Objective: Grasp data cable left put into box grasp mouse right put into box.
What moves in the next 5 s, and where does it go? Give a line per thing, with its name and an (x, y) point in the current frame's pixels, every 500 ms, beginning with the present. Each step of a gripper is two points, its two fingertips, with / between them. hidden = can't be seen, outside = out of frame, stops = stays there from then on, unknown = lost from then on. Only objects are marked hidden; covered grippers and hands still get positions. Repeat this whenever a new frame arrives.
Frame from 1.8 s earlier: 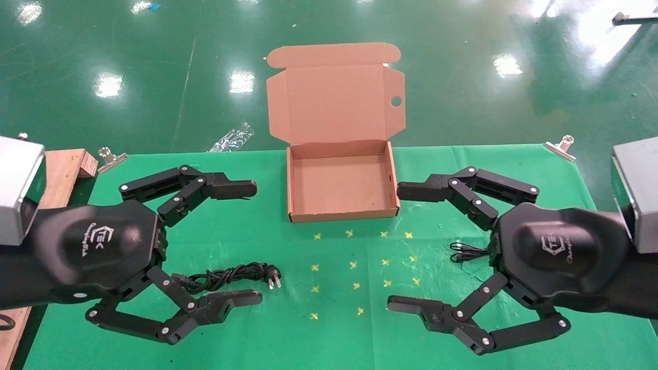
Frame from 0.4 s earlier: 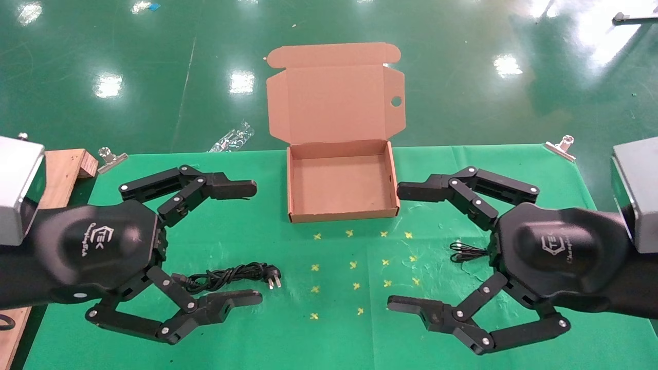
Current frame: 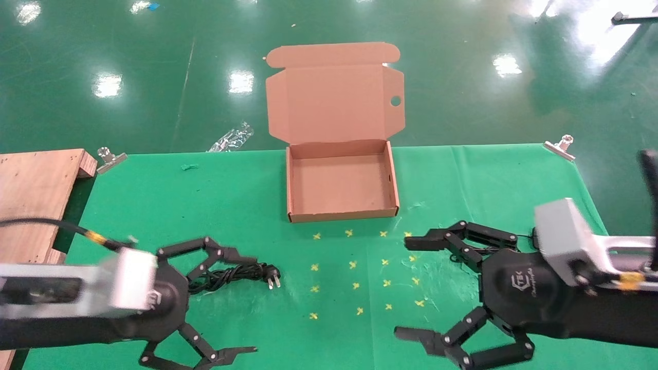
robot's left gripper: (242, 334)/(243, 273) (230, 314)/(230, 269) (228, 297)/(227, 256) (231, 296)/(228, 257) (231, 296)/(228, 257) (231, 296)/(228, 257) (231, 296)/(228, 257) (231, 295)/(229, 258) (233, 288)/(231, 264) (234, 281)/(233, 271) (234, 276)/(233, 268)
robot's right gripper: (416, 312)/(423, 246) (420, 312)/(429, 253) (422, 312)/(431, 251) (432, 326)/(441, 269) (474, 299)/(484, 257) (494, 271)/(503, 234) (498, 267)/(509, 233) (498, 266)/(508, 233) (497, 261)/(504, 238) (497, 254)/(499, 245) (499, 244)/(500, 241)

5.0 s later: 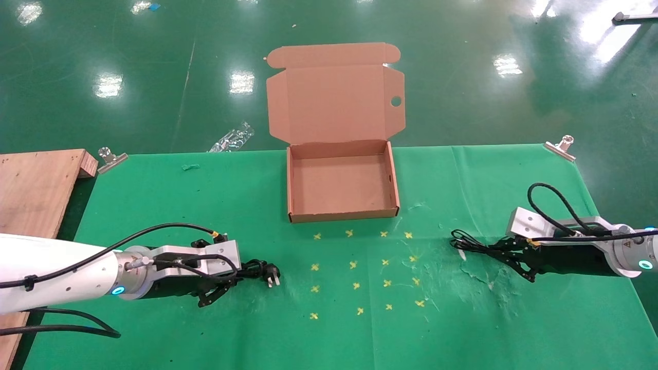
black bundled power cable: (229, 274) (289, 226) (349, 177) (353, 168) (348, 173) stops
black wired mouse: (552, 244) (527, 191) (503, 138) (498, 145) (448, 123) (408, 133) (374, 155) (341, 177) (333, 185) stops
robot's left gripper: (234, 276)/(233, 268) (267, 236)/(266, 228) (346, 184)/(345, 176) (351, 176)/(351, 168) (308, 145)/(304, 131) (238, 118)/(224, 92) (238, 121)/(219, 88) (238, 121)/(218, 88) (239, 122)/(219, 88) (239, 122)/(219, 88) (244, 133)/(224, 100)
robot's right gripper: (499, 244)/(500, 241) (514, 188)/(515, 186) (548, 125)/(550, 122) (537, 87)/(538, 83) (468, 73)/(469, 70) (366, 121)/(367, 118) (359, 144)/(360, 142) (361, 147)/(364, 141) (358, 150)/(367, 132) (364, 151)/(382, 119) (377, 158)/(398, 117)

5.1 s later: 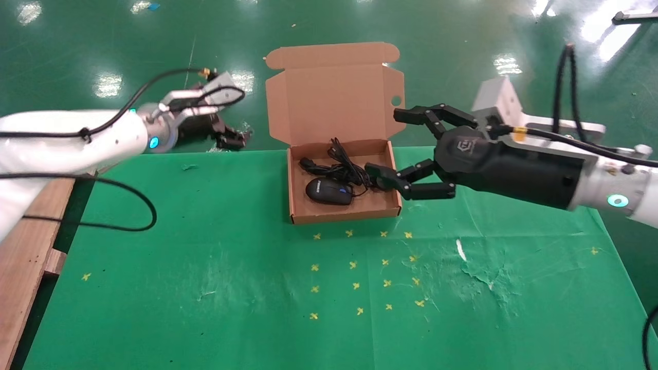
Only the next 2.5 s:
robot's left gripper: (247, 140)/(227, 108) (270, 174)/(249, 145) (285, 193)/(264, 160) (278, 225)/(264, 173) (247, 298)/(247, 209) (248, 296)/(247, 208)
robot's right gripper: (380, 161)/(401, 119) (395, 202)/(411, 144) (410, 276)/(416, 194) (412, 284)/(417, 199) stops

